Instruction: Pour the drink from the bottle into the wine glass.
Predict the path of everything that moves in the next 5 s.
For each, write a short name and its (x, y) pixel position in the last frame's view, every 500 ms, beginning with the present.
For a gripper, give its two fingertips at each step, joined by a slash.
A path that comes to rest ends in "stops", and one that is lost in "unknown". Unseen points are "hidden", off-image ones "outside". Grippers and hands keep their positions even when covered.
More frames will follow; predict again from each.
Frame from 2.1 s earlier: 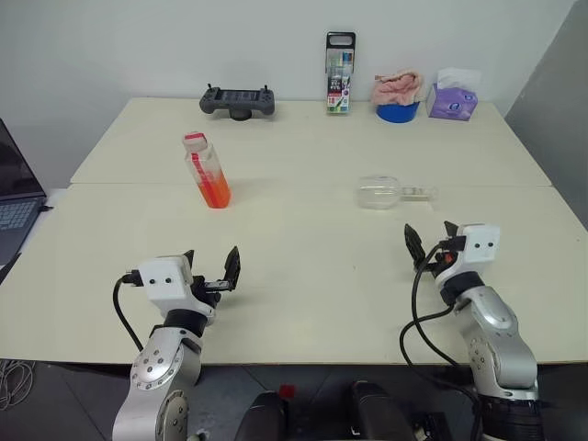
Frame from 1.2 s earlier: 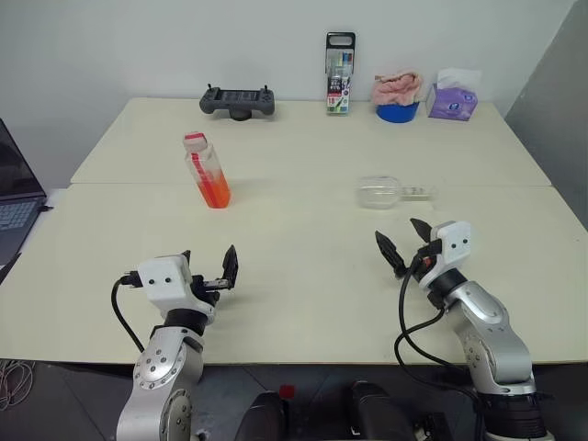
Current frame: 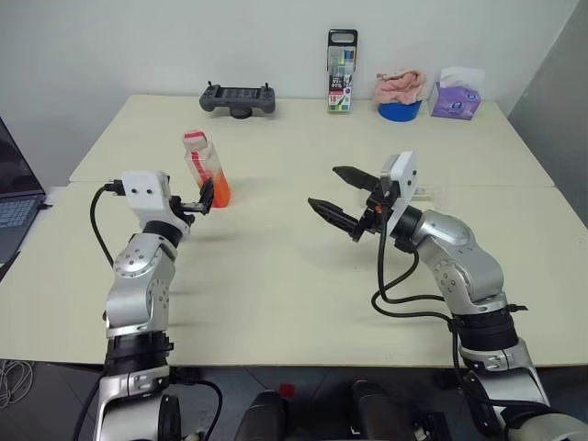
clear bottle of orange drink: (208, 172) (208, 172) (208, 172) (223, 180) (257, 198) (282, 215) (308, 232) (347, 260) (346, 247) (338, 233) (334, 230)
bottle cap with red stripe: (195, 141) (195, 141) (195, 141) (210, 146) (246, 162) (278, 179) (310, 197) (352, 226) (349, 214) (339, 199) (334, 195)
left gripper: (168, 177)/(210, 177) (176, 161)/(218, 162) (184, 151)/(220, 152) (203, 159)/(232, 161) (239, 178)/(269, 183) (269, 193)/(297, 203) (300, 208)/(325, 223) (334, 231)/(368, 254) (332, 220)/(361, 244) (323, 209)/(349, 232) (319, 205)/(345, 226)
right gripper: (308, 198)/(333, 168) (304, 203)/(330, 173) (306, 207)/(331, 177) (313, 205)/(339, 175) (318, 198)/(344, 171) (307, 201)/(329, 177) (297, 203)/(313, 183) (347, 241)/(344, 210) (343, 245)/(341, 200) (318, 227)/(344, 186) (317, 207)/(349, 180)

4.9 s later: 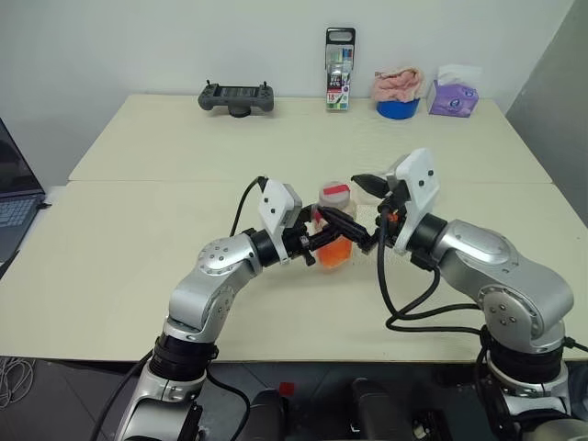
clear bottle of orange drink: (334, 230) (334, 230) (335, 232) (335, 241) (335, 248) (334, 243) (333, 240) (333, 241) (335, 239) stops
bottle cap with red stripe: (334, 195) (334, 195) (335, 196) (337, 205) (339, 213) (338, 209) (336, 206) (335, 207) (338, 204) stops
left gripper: (320, 205)/(345, 226) (318, 205)/(345, 226) (321, 207)/(348, 228) (322, 214)/(352, 234) (323, 220)/(356, 240) (322, 218)/(354, 237) (321, 215)/(350, 234) (320, 216)/(349, 235) (323, 214)/(353, 231) (326, 215)/(357, 234) (326, 216)/(357, 234)
right gripper: (317, 208)/(351, 178) (315, 204)/(341, 186) (320, 209)/(342, 186) (336, 222)/(343, 186) (344, 224)/(345, 179) (319, 213)/(343, 175) (319, 203)/(356, 172) (316, 212)/(353, 184) (322, 210)/(341, 188) (334, 218)/(334, 191) (343, 227)/(331, 184)

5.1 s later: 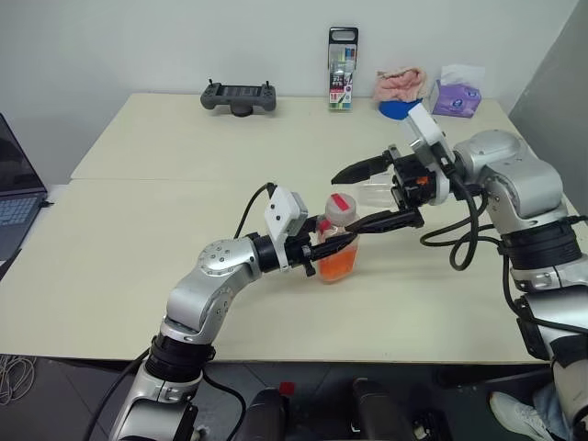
clear bottle of orange drink: (338, 241) (338, 241) (338, 241) (336, 241) (334, 241) (335, 241) (340, 240) (326, 232) (313, 224) (293, 214) (250, 206)
bottle cap with red stripe: (341, 208) (341, 208) (341, 208) (339, 208) (337, 207) (338, 207) (344, 204) (371, 220) (398, 237) (420, 250) hidden
left gripper: (326, 216)/(357, 234) (326, 216)/(357, 234) (326, 216)/(358, 233) (324, 216)/(356, 234) (322, 216)/(353, 235) (323, 216)/(355, 233) (326, 215)/(359, 233) (313, 208)/(345, 224) (299, 201)/(331, 214) (278, 191)/(310, 200) (232, 185)/(265, 191)
right gripper: (345, 229)/(331, 182) (313, 235)/(321, 190) (306, 206)/(325, 167) (315, 214)/(333, 175) (323, 221)/(337, 184) (324, 212)/(333, 190) (331, 210)/(336, 187) (359, 223)/(374, 204) (388, 235)/(411, 222) (406, 244)/(435, 230) (354, 232)/(382, 212)

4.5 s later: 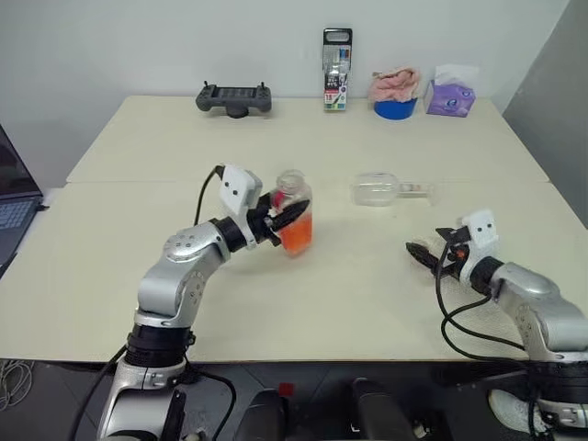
clear bottle of orange drink: (293, 214) (250, 206) (206, 197) (195, 198) stops
clear wine glass: (394, 191) (394, 191) (394, 191) (394, 191) (394, 191) (394, 191) (391, 188) (366, 176) (330, 179) (317, 211) (321, 220)
left gripper: (278, 191)/(310, 200) (232, 185)/(265, 191) (187, 179)/(219, 181) (172, 196)/(214, 197) (197, 235)/(234, 242) (288, 243)/(317, 267) (285, 244)/(314, 268) (269, 245)/(299, 268) (250, 246)/(282, 268) stops
right gripper: (406, 244)/(435, 230) (354, 232)/(382, 212) (303, 220)/(329, 194) (301, 219)/(328, 193) (370, 212)/(397, 188) (397, 204)/(409, 172) (397, 195)/(405, 176) (368, 186)/(376, 180) (320, 195)/(333, 194) (311, 225)/(324, 223) (312, 235)/(329, 232)

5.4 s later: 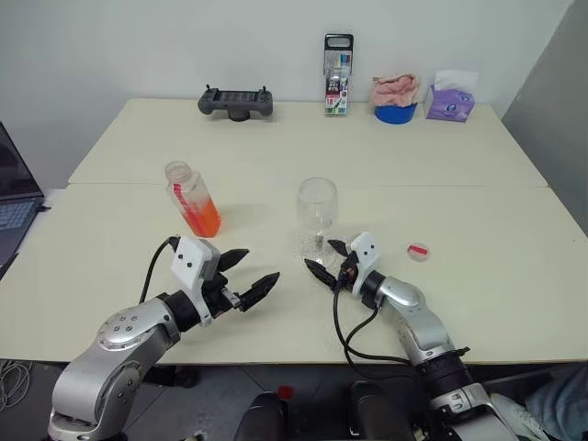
clear bottle of orange drink: (195, 198) (195, 198) (195, 198) (195, 198) (195, 198) (198, 192) (252, 153) (284, 151) (294, 152) (300, 147) (295, 140)
left gripper: (250, 250)/(280, 273) (198, 236)/(235, 248) (172, 205)/(213, 217) (161, 182)/(203, 192) (173, 175)/(214, 181) (178, 168)/(210, 173) (248, 125)/(274, 151) (298, 131)/(307, 163) (313, 135)/(312, 170) (325, 133)/(315, 172) (319, 130)/(308, 168)
right gripper: (304, 259)/(327, 241) (350, 259)/(370, 231) (402, 177)/(410, 127) (390, 191)/(392, 141) (388, 198)/(390, 150) (386, 194)/(401, 152) (378, 234)/(395, 195) (369, 240)/(386, 200) (364, 241)/(383, 200) stops

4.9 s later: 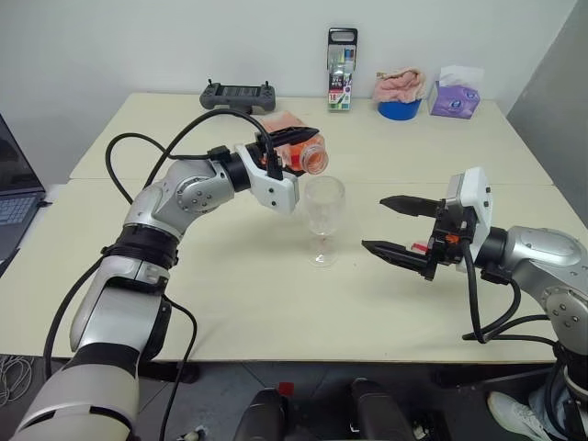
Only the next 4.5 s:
clear bottle of orange drink: (295, 141) (293, 135) (294, 130) (296, 132) (294, 130) (294, 127) (294, 136) (250, 134) (198, 174) (187, 193)
left gripper: (319, 130)/(309, 169) (320, 126)/(307, 164) (322, 122)/(308, 162) (322, 125)/(309, 164) (322, 124)/(307, 162) (323, 122)/(308, 161) (319, 119)/(311, 159) (244, 117)/(267, 130) (180, 152)/(208, 154) (162, 173)/(202, 173)
right gripper: (361, 243)/(379, 201) (363, 241)/(381, 200) (360, 242)/(379, 203) (359, 238)/(379, 198) (359, 236)/(378, 197) (359, 233)/(379, 195) (359, 227)/(380, 189) (361, 216)/(382, 177) (351, 202)/(369, 160) (348, 202)/(366, 159)

